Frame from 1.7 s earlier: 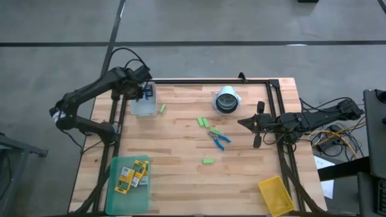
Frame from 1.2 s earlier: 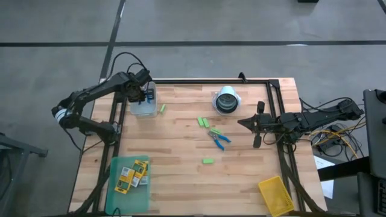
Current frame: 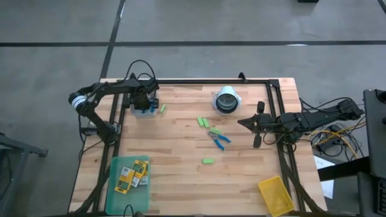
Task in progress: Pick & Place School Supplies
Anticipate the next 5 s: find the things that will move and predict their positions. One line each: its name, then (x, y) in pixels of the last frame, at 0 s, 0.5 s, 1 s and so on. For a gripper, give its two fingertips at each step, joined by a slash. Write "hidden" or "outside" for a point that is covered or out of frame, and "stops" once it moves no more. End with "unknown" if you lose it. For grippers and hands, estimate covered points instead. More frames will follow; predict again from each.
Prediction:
robot's left gripper: (142, 108)/(144, 108) (141, 108)/(145, 108) (142, 103)/(147, 103) (140, 90)/(146, 90) (146, 83)/(151, 83) (156, 90)/(161, 92) (164, 94)/(170, 96) (179, 103)/(184, 106) (196, 108)/(199, 113) stops

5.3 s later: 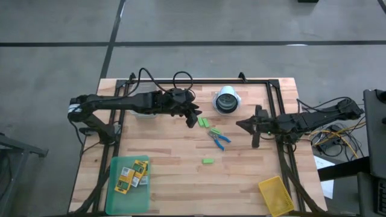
blue-handled pliers: (219, 139) (219, 139) (219, 139) (219, 139) (219, 139) (219, 139) (219, 139) (220, 140) (218, 142) (217, 139) (220, 126)
robot's right gripper: (236, 123)/(236, 123) (233, 127)/(233, 127) (230, 134)/(231, 133) (227, 136)/(231, 133) (226, 141)/(229, 136) (226, 141)/(229, 136) (224, 140)/(227, 135) (224, 141)/(226, 138) (223, 140)/(224, 139) (223, 138)/(223, 137) (227, 126)/(227, 125)

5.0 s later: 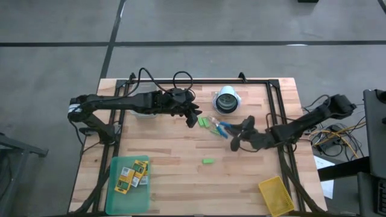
blue-handled pliers: (220, 126) (224, 115) (225, 111) (224, 108) (226, 105) (225, 101) (223, 102) (221, 103) (219, 105) (217, 107) (215, 109)
robot's left gripper: (198, 106)/(201, 111) (198, 106)/(201, 111) (198, 106)/(201, 111) (199, 106)/(203, 109) (201, 107)/(205, 109) (213, 108)/(216, 110) (217, 109)/(219, 111) stops
robot's right gripper: (227, 126)/(227, 125) (233, 115)/(234, 114) (233, 112)/(234, 111) (233, 109)/(234, 108) (234, 106)/(235, 106) (233, 104)/(234, 103) (227, 106)/(228, 105) (228, 104)/(228, 104) (228, 104)/(229, 103) (225, 107)/(225, 106) (222, 110)/(223, 109)

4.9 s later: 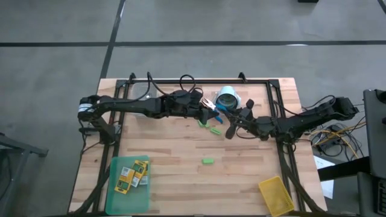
blue-handled pliers: (215, 109) (215, 109) (215, 109) (215, 108) (215, 108) (215, 108) (210, 108) (190, 105) (167, 102) (150, 97) (142, 97)
robot's left gripper: (215, 110)/(218, 112) (216, 109)/(218, 111) (216, 110)/(218, 111) (216, 109)/(217, 111) (216, 110)/(217, 111) (216, 110)/(217, 111) (211, 109)/(213, 110) (189, 98)/(191, 100) (157, 100)/(159, 102) (155, 98)/(157, 101) (141, 90)/(144, 90)
robot's right gripper: (222, 110)/(223, 109) (222, 109)/(223, 108) (223, 109)/(224, 107) (222, 110)/(225, 105) (221, 111)/(226, 104) (221, 112)/(226, 104) (223, 110)/(228, 102) (227, 111)/(233, 103) stops

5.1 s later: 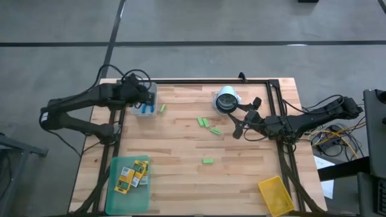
blue-handled pliers: (140, 98) (141, 96) (147, 100) (149, 103) stops
robot's left gripper: (140, 91)/(144, 92) (138, 94)/(142, 94) (144, 97)/(147, 97) (147, 103)/(150, 103) (147, 104)/(150, 104) (146, 104)/(152, 105) (147, 102)/(152, 103) (150, 86)/(155, 88) (160, 75)/(166, 76) (172, 84)/(176, 88) (162, 92)/(167, 95)

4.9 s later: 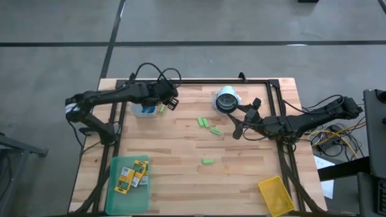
blue-handled pliers: (148, 104) hidden hidden hidden (142, 104) stops
blue-handled pliers: (148, 104) hidden hidden hidden (143, 104) stops
robot's left gripper: (162, 91)/(167, 94) (159, 96)/(164, 98) (160, 97)/(165, 99) (158, 99)/(162, 101) (160, 97)/(165, 99) (159, 101)/(164, 103) (156, 100)/(160, 103) (156, 100)/(161, 102) (158, 102)/(162, 105) (151, 99)/(156, 102) (143, 88)/(148, 91)

